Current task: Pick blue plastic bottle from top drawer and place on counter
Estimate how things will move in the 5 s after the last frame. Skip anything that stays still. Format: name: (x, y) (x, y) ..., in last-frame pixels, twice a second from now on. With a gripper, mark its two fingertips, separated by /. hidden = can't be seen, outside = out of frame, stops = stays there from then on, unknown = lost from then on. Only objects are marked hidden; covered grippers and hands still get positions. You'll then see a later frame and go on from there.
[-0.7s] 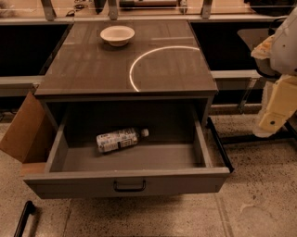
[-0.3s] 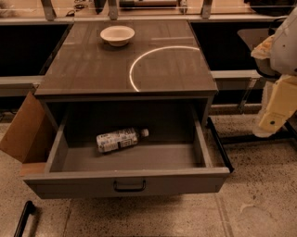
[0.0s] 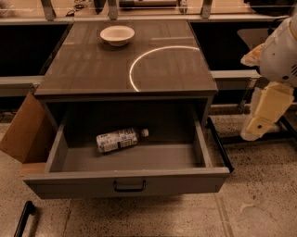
robot gripper with yellow fingers: (247, 137)/(242, 61) (217, 150)/(212, 84) (195, 155)/(194, 95) (179, 156)/(182, 100) (162, 157)/(170, 106) (155, 157)/(163, 109) (146, 157)/(155, 111) (136, 155)/(147, 112) (126, 154)/(139, 114) (119, 157)/(132, 118) (116, 154)/(126, 126)

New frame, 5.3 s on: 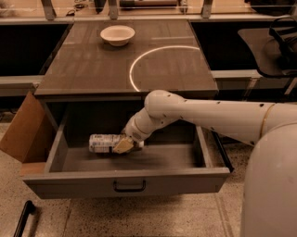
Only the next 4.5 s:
plastic bottle with blue and white label: (114, 144) (120, 142) (129, 137) (139, 129) (149, 122) (157, 100) (164, 79) (169, 61) (168, 51) (167, 54)
robot gripper with yellow fingers: (115, 150)/(122, 134) (122, 149)/(128, 132) (131, 144)/(137, 126) (142, 137)/(147, 118) (153, 131)/(157, 110) (160, 109)/(164, 90) (166, 87)/(172, 70) (170, 69)/(176, 55) (168, 58)/(175, 46) (161, 62)/(172, 46)

